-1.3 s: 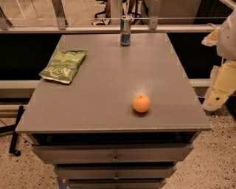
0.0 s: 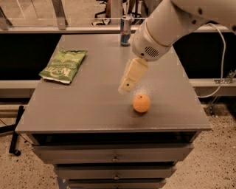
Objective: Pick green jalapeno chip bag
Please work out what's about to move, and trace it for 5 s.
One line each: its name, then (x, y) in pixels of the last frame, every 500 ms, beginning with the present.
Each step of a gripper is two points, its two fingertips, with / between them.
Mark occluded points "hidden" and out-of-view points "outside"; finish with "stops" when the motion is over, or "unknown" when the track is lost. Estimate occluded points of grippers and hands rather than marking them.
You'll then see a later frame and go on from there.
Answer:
green jalapeno chip bag: (64, 66) (64, 66) (64, 66) (64, 66) (64, 66) (64, 66) (61, 64) (59, 62) (59, 62) (59, 62) (67, 55)
robot gripper: (122, 92)/(130, 41) (118, 91)/(127, 40) (102, 83)/(118, 41) (84, 76)/(102, 45) (73, 74)/(92, 49) (65, 73)/(84, 53) (61, 70)/(76, 56) (61, 68)/(70, 58) (62, 66)/(68, 60) (62, 66)/(67, 61) (71, 59)/(76, 52)

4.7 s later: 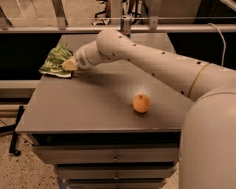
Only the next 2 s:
green jalapeno chip bag: (59, 62) (71, 51) (78, 45) (81, 40) (85, 36)
robot gripper: (62, 66)/(67, 61) (76, 55)/(81, 48) (83, 48)/(88, 41) (87, 43)/(92, 35) (90, 38)/(96, 29)

